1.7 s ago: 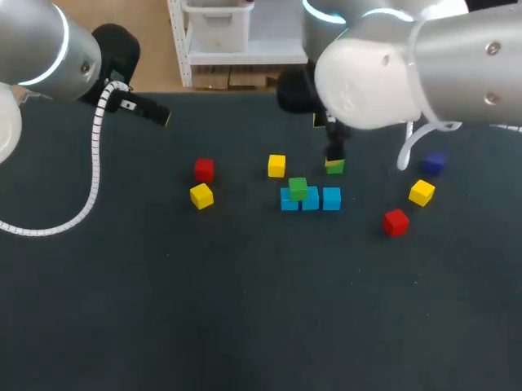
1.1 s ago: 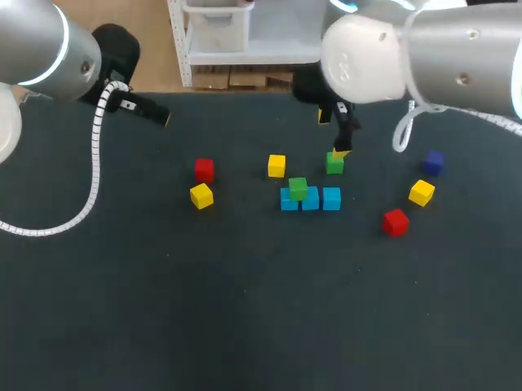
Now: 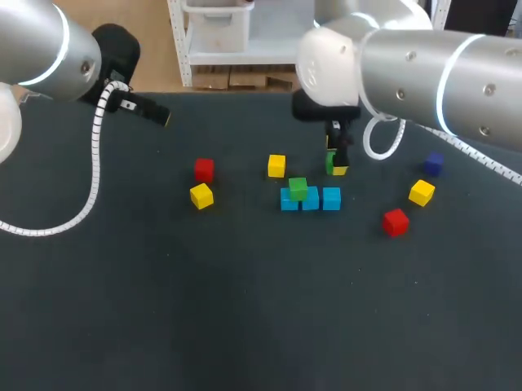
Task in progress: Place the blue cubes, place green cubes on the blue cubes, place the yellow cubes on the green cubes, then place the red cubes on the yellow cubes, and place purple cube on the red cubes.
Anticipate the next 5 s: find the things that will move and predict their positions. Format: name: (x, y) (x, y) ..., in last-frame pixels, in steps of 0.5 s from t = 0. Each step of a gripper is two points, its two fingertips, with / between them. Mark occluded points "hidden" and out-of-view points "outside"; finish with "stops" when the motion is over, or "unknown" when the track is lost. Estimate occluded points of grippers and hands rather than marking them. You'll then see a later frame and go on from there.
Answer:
green cube: (334, 163) (334, 160) (331, 154) (331, 153) (327, 173) (330, 182) (326, 182) (324, 184) (323, 187) stops
robot's right gripper: (339, 173)/(333, 148) (340, 165)/(338, 155) (340, 161)/(338, 151) (339, 155)/(337, 145) (334, 178)/(333, 167) (338, 187)/(337, 176) (334, 186)/(332, 174) (333, 190)/(331, 178) (330, 192)/(328, 180) stops

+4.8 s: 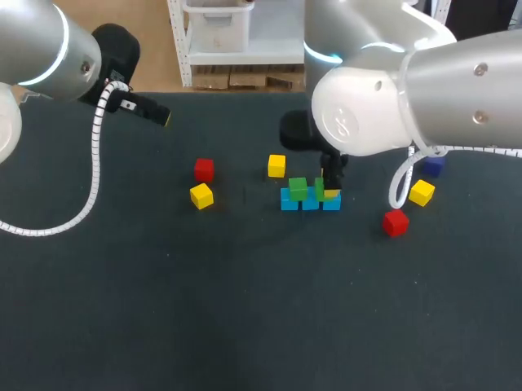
robot's right gripper: (331, 194)/(329, 183) (332, 194)/(330, 182) (332, 194)/(330, 182) (331, 194)/(330, 183) (330, 195)/(329, 183) (332, 204)/(327, 174) (329, 200)/(326, 172) (327, 196)/(325, 180) stops

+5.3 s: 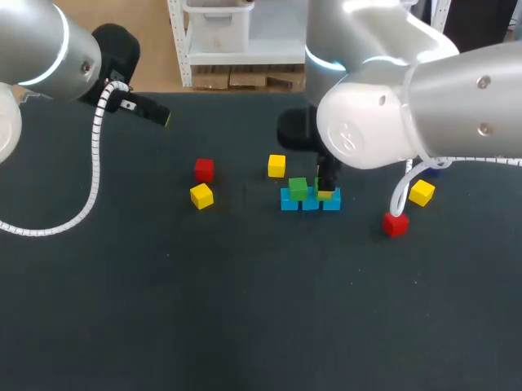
robot's right gripper: (325, 194)/(324, 179) (325, 197)/(324, 161) (344, 182)/(344, 143) (375, 177)/(377, 137) (395, 200)/(402, 160) (414, 193)/(422, 158) (385, 175)/(384, 139) (328, 148)/(321, 113) (299, 147)/(291, 115) (283, 159)/(276, 131) (280, 165)/(276, 138)

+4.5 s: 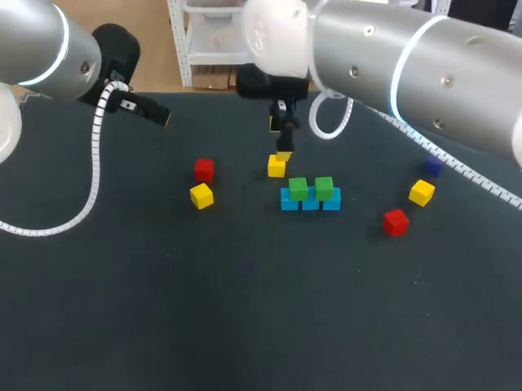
robot's right gripper: (283, 159)/(276, 131) (280, 165)/(276, 138) (297, 144)/(295, 116) (337, 137)/(333, 112) (375, 138)/(371, 113) (406, 144)/(406, 118) (419, 156)/(418, 125) (410, 161)/(412, 122) (408, 137)/(424, 99) (429, 127)/(457, 96) (426, 128)/(458, 95)

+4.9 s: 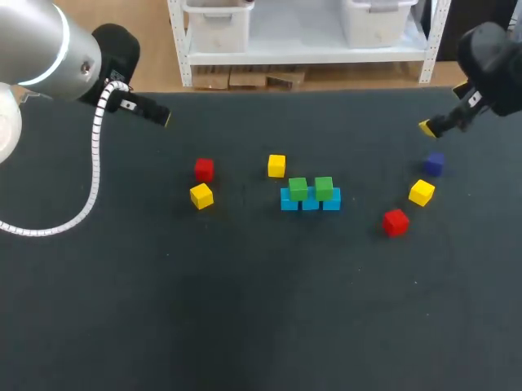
yellow cube: (277, 166) (277, 166) (277, 166) (277, 166) (277, 166) (276, 165) (276, 162) (276, 158) (279, 153) (286, 144) (298, 152)
robot's left gripper: (120, 104)/(162, 120) (124, 99)/(166, 116) (175, 95)/(205, 131) (236, 92)/(245, 135) (277, 125)/(264, 163) (277, 130)/(267, 164) (278, 141)/(269, 170) (279, 159)/(275, 173) (272, 143)/(271, 153) (285, 131)/(287, 142) (297, 148)/(300, 160)

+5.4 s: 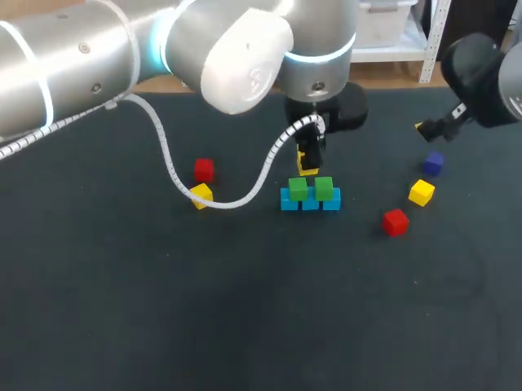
yellow cube: (308, 163) (309, 171) (311, 178) (312, 178) (312, 177) (312, 180) (313, 190) (334, 212) (339, 217) stops
robot's left gripper: (305, 154)/(308, 168) (310, 162)/(312, 177) (309, 168)/(310, 182) (312, 168)/(314, 181) (309, 168)/(311, 181) (310, 171)/(312, 185) (309, 165)/(313, 192) (312, 157)/(317, 194) (315, 148)/(320, 191) (335, 166)/(321, 213) (349, 193)/(322, 236)

